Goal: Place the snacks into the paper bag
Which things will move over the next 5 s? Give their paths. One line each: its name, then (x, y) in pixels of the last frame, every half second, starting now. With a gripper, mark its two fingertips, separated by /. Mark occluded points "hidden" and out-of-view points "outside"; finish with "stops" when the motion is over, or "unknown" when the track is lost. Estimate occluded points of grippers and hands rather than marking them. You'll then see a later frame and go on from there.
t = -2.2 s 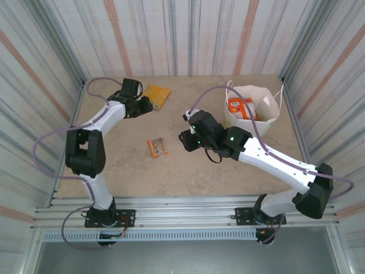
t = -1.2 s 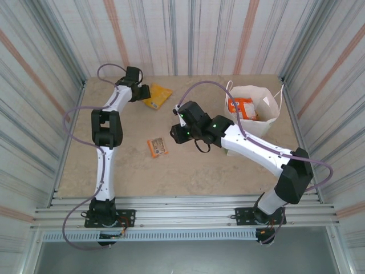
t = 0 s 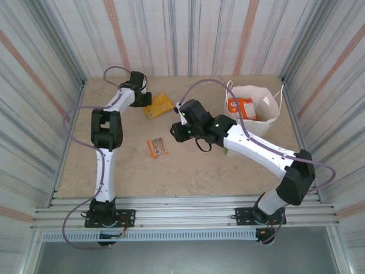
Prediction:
yellow snack pouch: (158, 106) (163, 126) (163, 126) (163, 126) (164, 118) (165, 109) (169, 108) (174, 113) (177, 117) (182, 116) (203, 108)
robot's left gripper: (147, 104)/(147, 104) (151, 122)/(154, 122) (151, 105)/(162, 107) (157, 115)/(166, 121) (160, 117)/(163, 120) (161, 110)/(162, 110) (158, 98)/(159, 98) (164, 108)/(165, 108) (167, 112)/(168, 112) (170, 111)/(170, 111) (169, 107)/(179, 106)
robot's right gripper: (172, 132)/(181, 129) (174, 134)/(183, 130) (174, 132)/(183, 128) (175, 132)/(184, 128) (176, 132)/(185, 128) (177, 131)/(187, 128) (181, 129)/(190, 126) (180, 130)/(189, 129) (178, 127)/(188, 127) (181, 123)/(183, 123) (202, 120)/(204, 120)

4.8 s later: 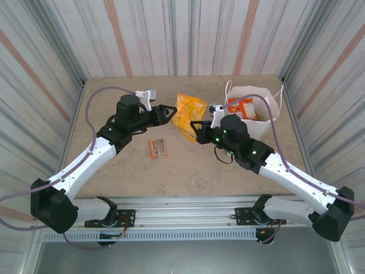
yellow snack pouch: (189, 115) (229, 93) (257, 82) (266, 86) (258, 97) (250, 102) (245, 105) (244, 107) stops
robot's left gripper: (168, 112)/(176, 110) (178, 102)/(190, 103) (202, 100)/(213, 105) (216, 100)/(226, 107) (227, 98)/(234, 103) (233, 100)/(234, 100) (233, 100)/(234, 100) (233, 100)/(234, 101) (228, 97)/(234, 101) (204, 100)/(216, 106) (174, 128)/(188, 129)
robot's right gripper: (192, 124)/(193, 123) (230, 102)/(231, 103) (258, 88)/(259, 88) (267, 92)/(268, 93) (261, 100)/(262, 101) (253, 109)/(255, 110) (247, 109)/(248, 109) (241, 111)/(244, 112) (254, 107)/(263, 109) (251, 103)/(262, 104) (232, 124)/(242, 122)

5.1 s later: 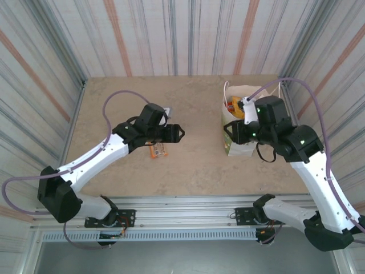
small orange-edged snack packet: (158, 148) (158, 148) (158, 148) (158, 148) (158, 148) (158, 146) (161, 138) (176, 129) (190, 120) (217, 101) (251, 88)
robot's left gripper: (170, 134)/(184, 134) (154, 155)/(169, 152) (145, 165)/(157, 159) (145, 153)/(157, 149) (150, 150)/(160, 147) (154, 147)/(157, 146) (160, 136)/(161, 136) (175, 125)/(175, 125) (186, 123)/(187, 123) (191, 112)/(198, 115) (212, 98)/(220, 101)
robot's right gripper: (225, 128)/(235, 126) (209, 145)/(218, 141) (206, 146)/(215, 142) (205, 146)/(214, 142) (203, 147)/(212, 143) (203, 145)/(213, 141) (202, 141)/(211, 138) (192, 137)/(200, 136) (189, 130)/(193, 130) (207, 116)/(208, 116) (252, 93)/(252, 93)

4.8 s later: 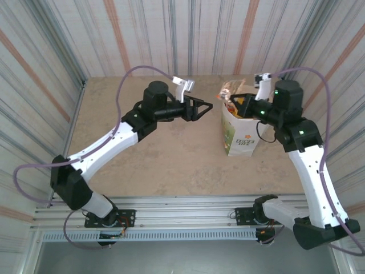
yellow snack pouch: (246, 108) (246, 109) (245, 109) (244, 110) (245, 110) (245, 110) (240, 109) (223, 109) (206, 108) (190, 113) (190, 114)
small orange-edged snack packet: (231, 90) (256, 89) (247, 99) (247, 111) (261, 115) (261, 116) (256, 116) (238, 115) (221, 114) (206, 119) (206, 119)
white paper bag: (248, 118) (248, 118) (248, 118) (248, 118) (248, 118) (248, 118) (242, 118) (224, 118) (207, 117) (191, 122) (192, 122)
robot's left gripper: (203, 103)/(211, 106) (221, 95)/(228, 97) (227, 95)/(227, 96) (227, 95)/(227, 95) (224, 94)/(228, 96) (214, 89)/(223, 90) (222, 87)/(230, 88) (225, 89)/(225, 89) (185, 88)/(185, 88) (159, 100)/(165, 100) (120, 107)/(139, 106)
robot's right gripper: (231, 98)/(232, 98) (255, 98)/(256, 98) (243, 104)/(244, 104) (246, 100)/(255, 103) (273, 91)/(284, 96) (272, 88)/(283, 93) (275, 88)/(275, 88) (271, 87)/(271, 87) (239, 87)/(239, 87) (215, 91)/(220, 92) (241, 92)/(249, 94)

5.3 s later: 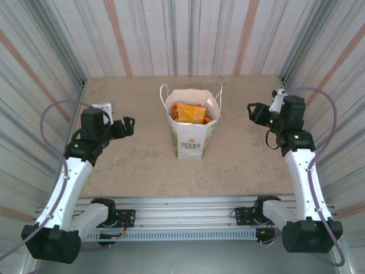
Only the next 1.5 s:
robot's left gripper: (114, 124)/(133, 121) (107, 134)/(127, 132) (109, 133)/(129, 133) (106, 129)/(126, 128)
robot's right gripper: (248, 106)/(260, 110) (241, 128)/(259, 130) (241, 128)/(258, 129) (242, 126)/(260, 127)

